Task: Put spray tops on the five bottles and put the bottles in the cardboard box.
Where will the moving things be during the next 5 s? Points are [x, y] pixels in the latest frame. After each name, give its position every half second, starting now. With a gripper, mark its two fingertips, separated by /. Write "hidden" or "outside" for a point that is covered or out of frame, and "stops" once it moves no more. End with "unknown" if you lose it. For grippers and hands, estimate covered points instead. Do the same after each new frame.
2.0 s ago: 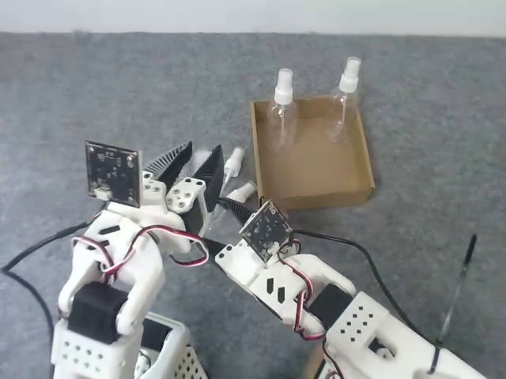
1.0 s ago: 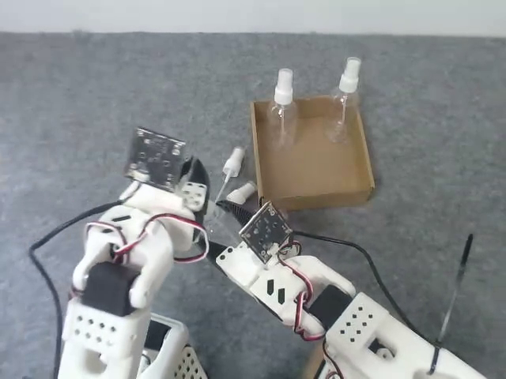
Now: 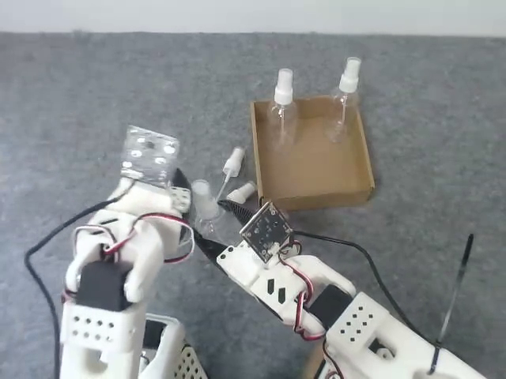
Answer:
clear plastic bottle: [221, 227] [221, 227] [222, 227] [223, 228] [222, 228] [257, 182] [252, 160] [235, 147] [263, 157] [326, 130] [310, 127]
white spray top: [205, 202] [200, 202] [204, 206] hidden [199, 201] [245, 148] [239, 122] [217, 107] [256, 124] [324, 97] [308, 94]
left gripper: [170, 167]/[178, 168] [156, 143]/[163, 145] [183, 153]/[190, 154] [206, 162]/[213, 163] [165, 137]/[172, 139] [172, 157]/[194, 161] [191, 168]/[223, 181] [209, 174]/[250, 197] [209, 175]/[252, 195] [197, 173]/[235, 184] [151, 158]/[157, 158]
right gripper: [191, 230]/[217, 201] [192, 230]/[217, 202] [192, 230]/[217, 202] [194, 230]/[220, 201] [193, 230]/[217, 202] [231, 177]/[265, 157] [225, 156]/[262, 139] [206, 145]/[243, 130] [234, 149]/[272, 138] [305, 124]/[341, 119] [292, 130]/[323, 123]

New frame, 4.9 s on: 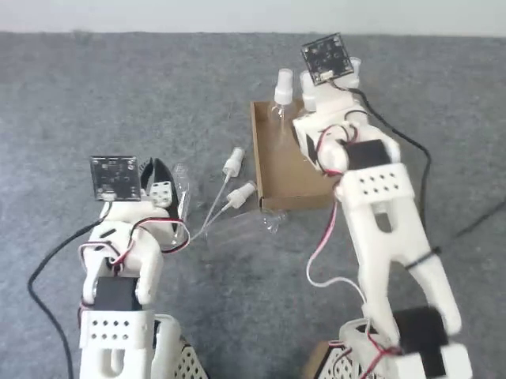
clear plastic bottle: [311, 126] [304, 132] [297, 138] [290, 147] [290, 147] hidden hidden [286, 155] stops
white spray top: [309, 93] [302, 98] [295, 105] [288, 113] [288, 113] [286, 120] stops
clear bottle with spray top: [282, 113] [277, 112] [272, 110] stops
left gripper: [151, 158]/[157, 158] [149, 157]/[155, 158] [148, 157]/[153, 158] [148, 157]/[153, 158] [153, 157]/[157, 158] [153, 157]/[157, 158] [154, 158]/[159, 159] [154, 159]/[160, 159] [154, 159]/[160, 159] [143, 161]/[149, 162] [124, 166]/[130, 166]
right gripper: [293, 130]/[325, 122] [285, 130]/[317, 124] [276, 131]/[311, 126] [268, 133]/[304, 131] [268, 133]/[304, 131] [265, 141]/[304, 136] [262, 142]/[304, 137] [268, 139]/[310, 134] [289, 187]/[328, 178] [275, 222]/[306, 203] [238, 239]/[255, 208]

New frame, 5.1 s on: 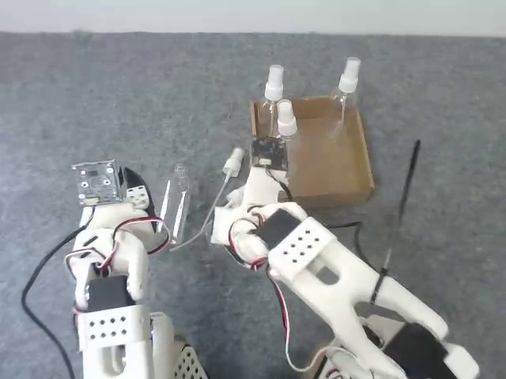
clear plastic bottle: [244, 228] [244, 228] [251, 231] [296, 236] hidden hidden hidden hidden hidden hidden hidden
right gripper: [230, 242]/[245, 209] [233, 244]/[244, 212] [242, 246]/[244, 216] [280, 248]/[288, 220] [336, 244]/[352, 222] [389, 243]/[417, 233] [426, 256]/[453, 243] [456, 258]/[481, 240] [451, 255]/[478, 237] [426, 247]/[455, 233] [424, 246]/[455, 233]

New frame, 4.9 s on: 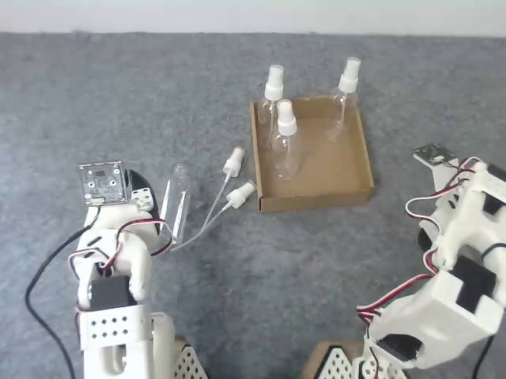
white spray top: [229, 172] [229, 172] [229, 172] [229, 172] [229, 172] [223, 171] [217, 170] [218, 170] [218, 170] [171, 146] [162, 185]
left gripper: [125, 169]/[131, 169] [125, 169]/[131, 169] [149, 174]/[158, 175] [177, 165]/[205, 167] [200, 161]/[234, 165] [208, 161]/[234, 165] [212, 161]/[229, 166] [213, 161]/[229, 166] [213, 161]/[229, 167] [164, 126]/[181, 130] [158, 165]/[175, 167]

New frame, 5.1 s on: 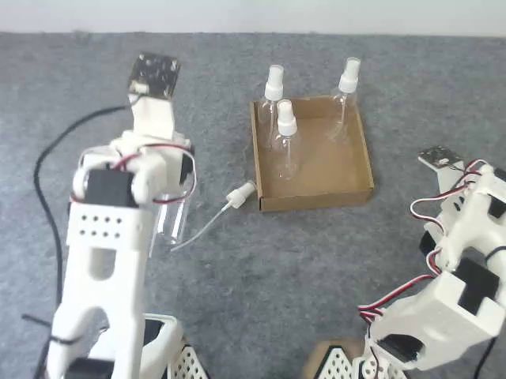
clear plastic bottle: hidden hidden hidden hidden hidden hidden [214, 232] [218, 230] [223, 228] [225, 228] [228, 231]
white spray top: [161, 193] [160, 198] [160, 198] [155, 185] [137, 130] [132, 119] [138, 119] [161, 133] [183, 148] [192, 167] [205, 207]
left gripper: [157, 172]/[174, 174] [156, 178]/[173, 180] [156, 178]/[173, 180] [149, 165]/[169, 166] [125, 111]/[153, 107] [120, 100]/[149, 96] [126, 100]/[155, 95] [149, 114]/[177, 110] [172, 128]/[199, 126] [179, 138]/[206, 140] [177, 139]/[203, 144]
right gripper: [424, 251]/[457, 235] [422, 252]/[451, 236] [420, 257]/[450, 239] [408, 225]/[439, 211] [306, 194]/[340, 177] [232, 223]/[259, 200] [190, 240]/[212, 212] [193, 238]/[215, 207] [197, 237]/[219, 202] [196, 235]/[221, 204] [199, 235]/[224, 207]

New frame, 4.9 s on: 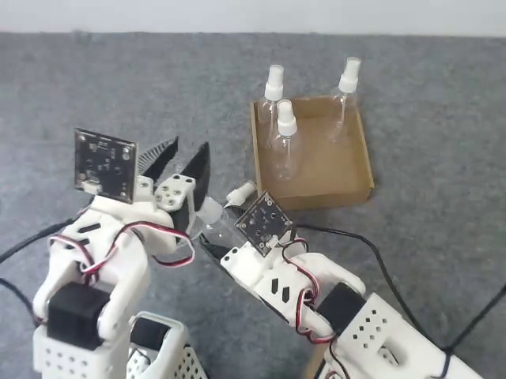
clear plastic bottle: [228, 231] [227, 231] [227, 231] [227, 231] [228, 233] [228, 236] [242, 224] [272, 191] [255, 142] [217, 156] [229, 174]
white spray top: [206, 208] [205, 207] [205, 206] [206, 207] [208, 209] [210, 210] [227, 196] [261, 157] [244, 102] [198, 113] [219, 141]
left gripper: [178, 136]/[208, 141] [174, 153]/[183, 154] [170, 152]/[178, 152] [166, 150]/[174, 151] [164, 148]/[171, 148] [161, 146]/[168, 146] [160, 148]/[171, 148] [165, 154]/[185, 157] [186, 173]/[221, 181] [202, 182]/[237, 202] [205, 182]/[240, 205]
right gripper: [199, 235]/[224, 207] [199, 235]/[224, 207] [200, 235]/[224, 207] [200, 235]/[225, 208] [202, 236]/[226, 209] [203, 237]/[228, 210] [215, 222]/[244, 197] [242, 182]/[279, 162] [225, 132]/[265, 118] [188, 150]/[225, 133] [198, 167]/[236, 150]

